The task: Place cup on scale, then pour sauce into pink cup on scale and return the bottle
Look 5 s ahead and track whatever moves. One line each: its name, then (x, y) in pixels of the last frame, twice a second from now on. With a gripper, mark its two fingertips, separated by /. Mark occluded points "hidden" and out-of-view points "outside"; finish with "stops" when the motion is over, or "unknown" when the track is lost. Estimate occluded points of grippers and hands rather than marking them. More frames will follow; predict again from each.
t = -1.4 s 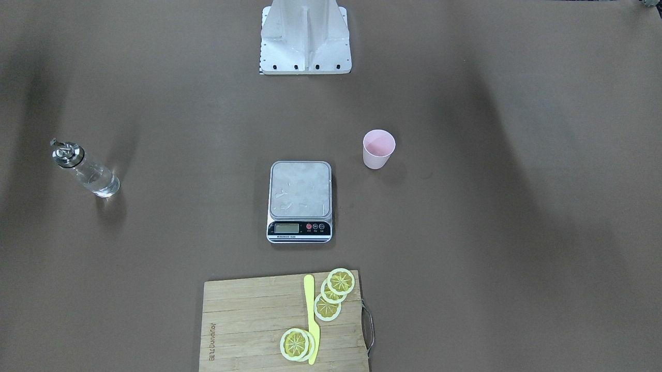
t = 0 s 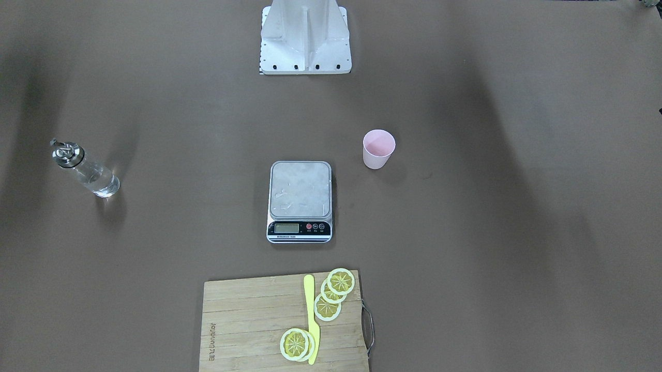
pink cup: (379, 149) (379, 149) (379, 149) (379, 149) (379, 149) (365, 147) (340, 143) (319, 146) (310, 163) (301, 181) (297, 190)
robot's left gripper: outside/(660, 116) (629, 125)/(607, 115) (518, 128)/(491, 122) (445, 130)/(414, 125) (415, 134)/(386, 132) (401, 143)/(376, 142) (374, 138)/(372, 138) (318, 140)/(317, 140) (302, 163)/(301, 163) (311, 174)/(309, 174) (343, 181)/(306, 184)
robot's right gripper: outside outside outside outside outside outside outside outside outside outside (4, 107)/outside

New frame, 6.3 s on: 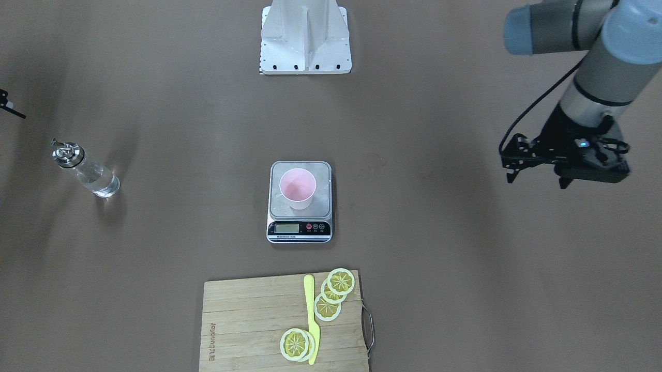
robot's left gripper: (554, 186)/(506, 180) (655, 185)/(602, 174) outside/(620, 174) outside/(632, 175) outside/(646, 178) outside/(647, 179) stops
robot's right gripper: (24, 117)/outside (27, 130)/(3, 165) (13, 149)/outside (16, 153)/outside (51, 148)/(23, 175) (78, 147)/(53, 174) (92, 152)/(65, 177) (106, 155)/(79, 179) (112, 156)/(85, 179) (110, 169)/(81, 190) (124, 173)/(97, 193)

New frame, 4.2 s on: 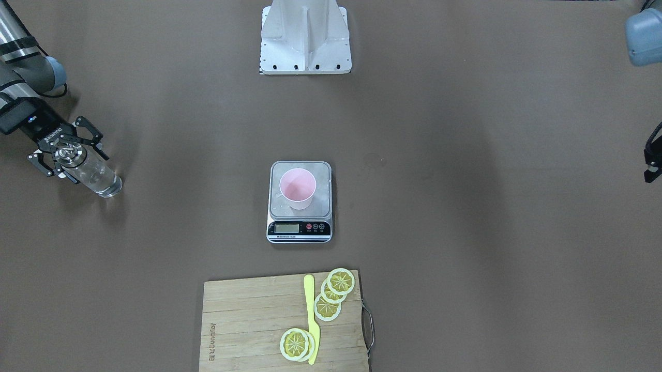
clear glass bottle with metal spout: (89, 170) (91, 170) (100, 170) (129, 171) (160, 173) (191, 175) (221, 177) (225, 176) stops
robot's left gripper: outside/(648, 180) outside/(648, 179) outside/(648, 180) outside/(648, 180) outside/(648, 180) outside/(650, 180) outside/(660, 172) outside outside outside/(660, 167) outside/(658, 166)
robot's right gripper: (108, 162)/(81, 184) (117, 171)/(88, 192) (127, 174)/(102, 193) (149, 176)/(126, 194) (198, 183)/(171, 198) (236, 196)/(208, 206) (233, 194)/(207, 198) (226, 189)/(205, 190) (224, 185)/(208, 186) (219, 184)/(208, 185) (215, 191)/(210, 194)

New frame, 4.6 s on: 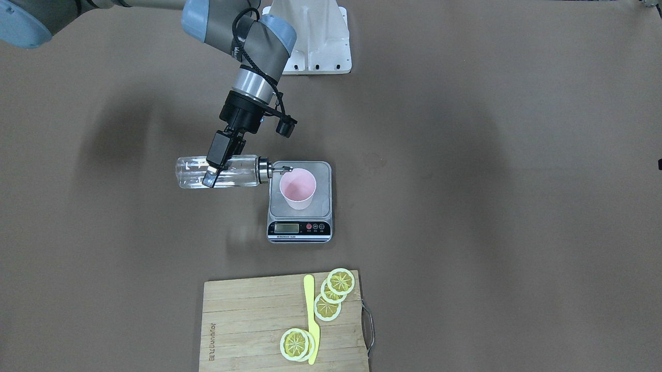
clear glass bottle with metal spout: (224, 172) (226, 173) (227, 175) (217, 180) (182, 186) (109, 194) (44, 200) (29, 197) (15, 193) (11, 190) (13, 185)
robot's right gripper: (217, 184)/(208, 186) (214, 192)/(210, 195) (214, 190)/(210, 193) (223, 192)/(206, 196) (201, 200)/(173, 208) (138, 197)/(105, 209) (68, 212)/(38, 224) (41, 210)/(9, 223) (38, 204)/(8, 217) (38, 200)/(9, 213) (42, 188)/(3, 207)

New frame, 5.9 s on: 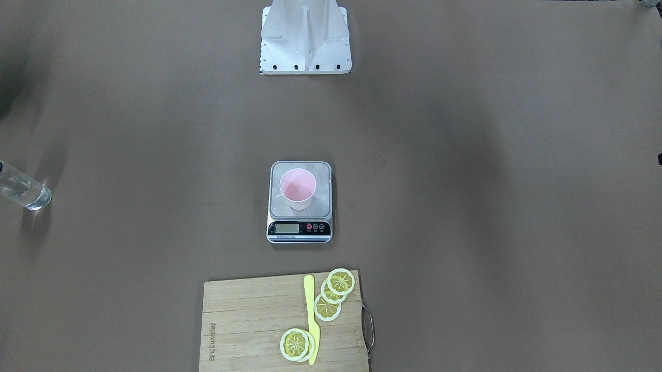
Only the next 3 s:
robot's left gripper: outside/(659, 162) outside/(659, 162) outside/(659, 160) outside/(657, 151) outside outside outside

